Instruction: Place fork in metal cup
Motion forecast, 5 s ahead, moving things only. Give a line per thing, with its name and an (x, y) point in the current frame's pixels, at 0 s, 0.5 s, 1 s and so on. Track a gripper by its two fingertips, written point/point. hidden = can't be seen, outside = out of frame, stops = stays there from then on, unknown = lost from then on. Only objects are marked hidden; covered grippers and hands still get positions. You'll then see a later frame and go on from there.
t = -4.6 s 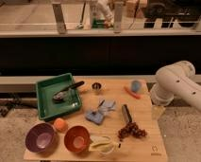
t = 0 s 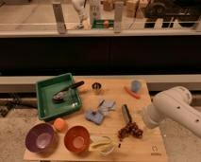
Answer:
robot's right gripper: (145, 135)/(134, 111) (130, 130)/(121, 107) (120, 127)/(112, 105) (108, 126)/(100, 104) (101, 125)/(93, 104) (99, 124)/(92, 104) (97, 123)/(91, 106) (95, 121)/(91, 108) (98, 122)/(93, 106) (100, 121)/(96, 104) (95, 120)/(91, 103)

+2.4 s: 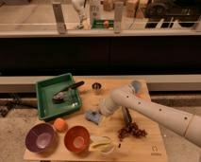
small metal fork: (99, 107) (98, 107) (97, 107) (97, 107) (97, 107) (97, 108) (96, 108) (97, 105) (98, 102) (99, 99) (100, 96)
blue sponge: (95, 117) (94, 116) (92, 114) (92, 114) (93, 114) (92, 114) (92, 114) (92, 114) (93, 114) stops
robot's right gripper: (99, 124)/(92, 104) (98, 123)/(91, 105) (95, 121)/(91, 108) (97, 121)/(92, 107) (101, 122)/(96, 104) (96, 120)/(92, 103) (92, 121)/(88, 104) (90, 117)/(88, 108) (90, 113)/(90, 112) (95, 113)/(94, 110) (95, 105)/(95, 103)

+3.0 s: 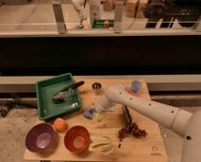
small metal fork: (96, 108) (97, 105) (98, 102) (99, 99) (100, 96) (101, 94) (102, 91) (103, 88) (104, 85) (105, 82) (106, 79)
blue sponge: (92, 114) (92, 114) (93, 114) (94, 115) (94, 115) (95, 115) (96, 115) (96, 116) (97, 116) stops
gray-blue cloth: (106, 107) (107, 107) (108, 107) (109, 108) (109, 108) (110, 108) (111, 109) (112, 109) (113, 110) (113, 110) (114, 110)
robot's right gripper: (92, 121)/(88, 104) (90, 117)/(88, 108) (90, 113)/(90, 112) (95, 113)/(94, 110) (95, 105)/(95, 103) (98, 99)/(97, 98) (100, 93)/(100, 91) (102, 90)/(102, 88) (105, 86)/(105, 85) (106, 83)/(106, 82) (105, 82)/(105, 80)

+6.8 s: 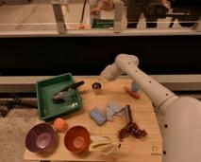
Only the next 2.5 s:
small metal fork: (100, 78) (100, 77) (100, 77) (99, 78) (98, 81) (98, 83)
robot's right gripper: (99, 80)/(99, 78) (100, 78)/(99, 77) (99, 77)/(99, 76) (98, 79)/(98, 78) (98, 81)/(97, 80) (97, 84)/(96, 83)

